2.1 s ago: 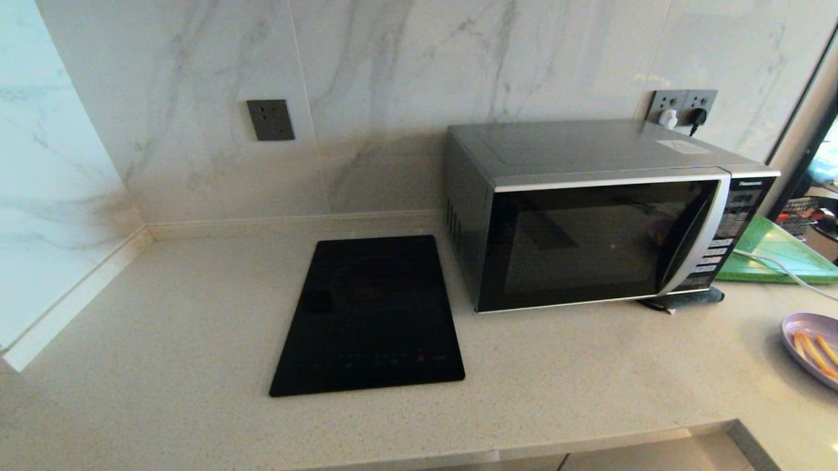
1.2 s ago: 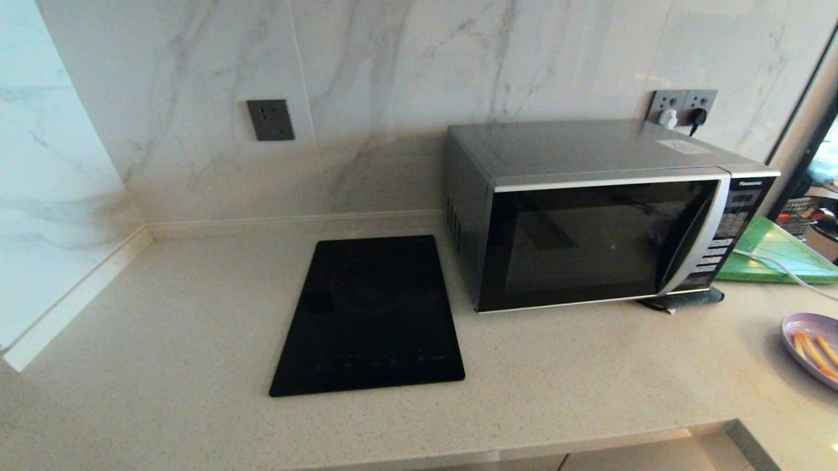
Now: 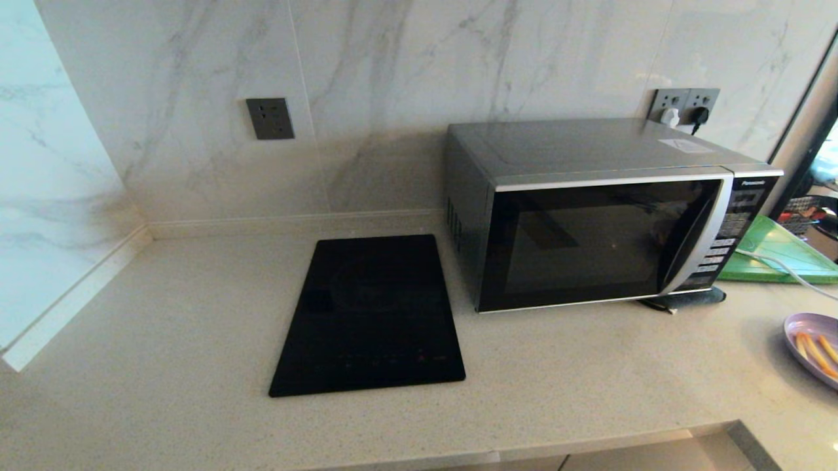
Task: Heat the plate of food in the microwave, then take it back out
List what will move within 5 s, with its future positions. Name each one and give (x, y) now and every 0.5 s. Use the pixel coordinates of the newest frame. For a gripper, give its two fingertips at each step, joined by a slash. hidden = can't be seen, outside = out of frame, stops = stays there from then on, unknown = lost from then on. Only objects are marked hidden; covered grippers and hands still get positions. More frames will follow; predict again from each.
robot's right gripper: outside outside outside outside outside outside (773, 223)/(805, 239) (736, 232)/(789, 264) (711, 260)/(773, 298) (690, 266)/(750, 303) (681, 252)/(736, 286)

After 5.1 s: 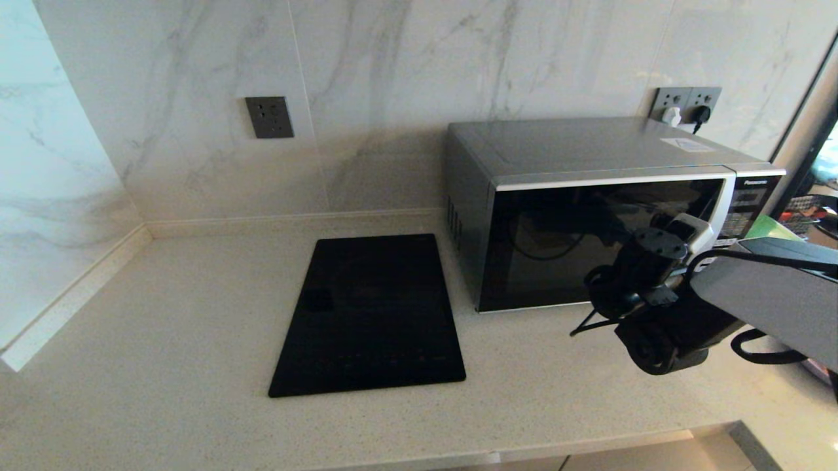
robot's right gripper: (678, 249)/(732, 281) (674, 238)/(727, 268) (692, 241)/(746, 271) (706, 243)/(759, 273) (713, 250)/(742, 267) (706, 256)/(726, 267) (693, 267)/(694, 267) (690, 256)/(691, 257) (782, 135)/(785, 135) outside outside

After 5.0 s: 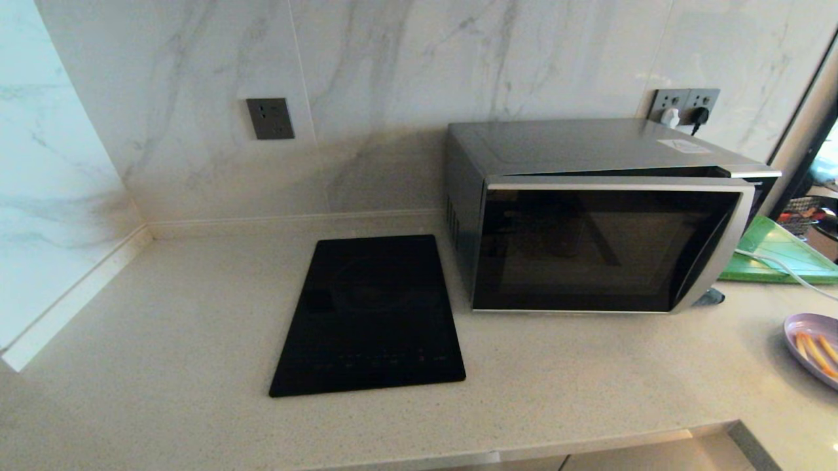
robot's right gripper: outside outside outside (789, 71)/(791, 69) (791, 52)/(793, 52) (809, 91)/(811, 92) (759, 144)/(761, 145) (732, 163)/(734, 164) (711, 154)/(713, 155) (709, 153)/(710, 154) (715, 157)/(717, 157)

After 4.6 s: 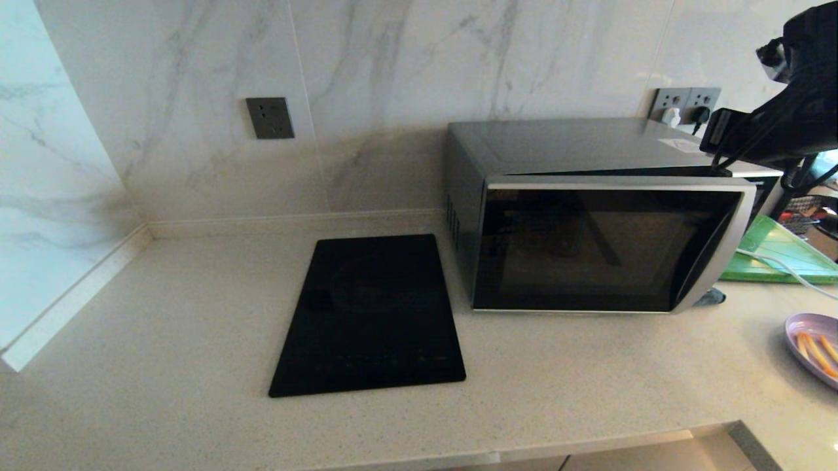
microwave door: (605, 247) (605, 247) (605, 247) (608, 250) (614, 257) (623, 268) (632, 282) (637, 292) stops
robot's right gripper: (709, 149)/(711, 149) (715, 159)/(717, 159) (713, 163)/(714, 163) (717, 172)/(718, 172) (726, 183)/(728, 183) (738, 200)/(739, 200) (757, 213)/(759, 214) (766, 250)/(768, 251) (803, 226)/(806, 226) (766, 214)/(768, 214) (745, 217)/(748, 217)

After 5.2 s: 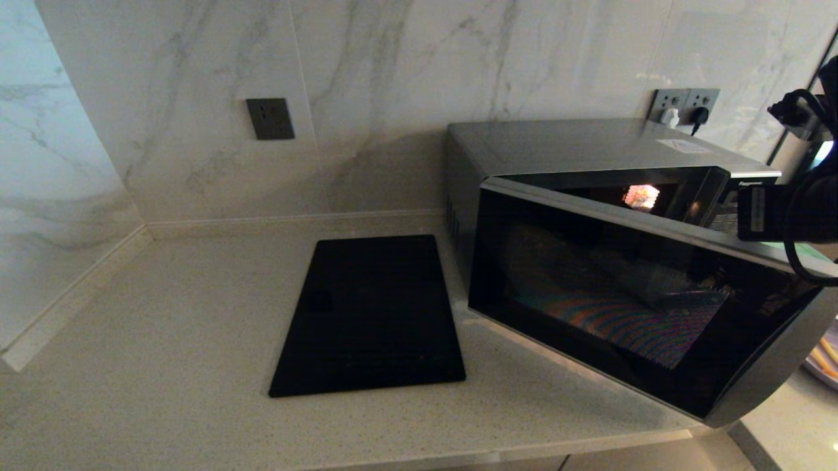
microwave door: (638, 296) (637, 300) (634, 321) (609, 345) (542, 361) (566, 357) (586, 354) stops
robot's right gripper: (743, 220)/(746, 221) (737, 228)/(740, 228) (721, 244)/(723, 244) (685, 280)/(687, 280) (679, 297)/(681, 297) (637, 319)/(639, 319) (629, 323)/(631, 323) (627, 323)/(629, 323) (694, 277)/(696, 277) outside outside

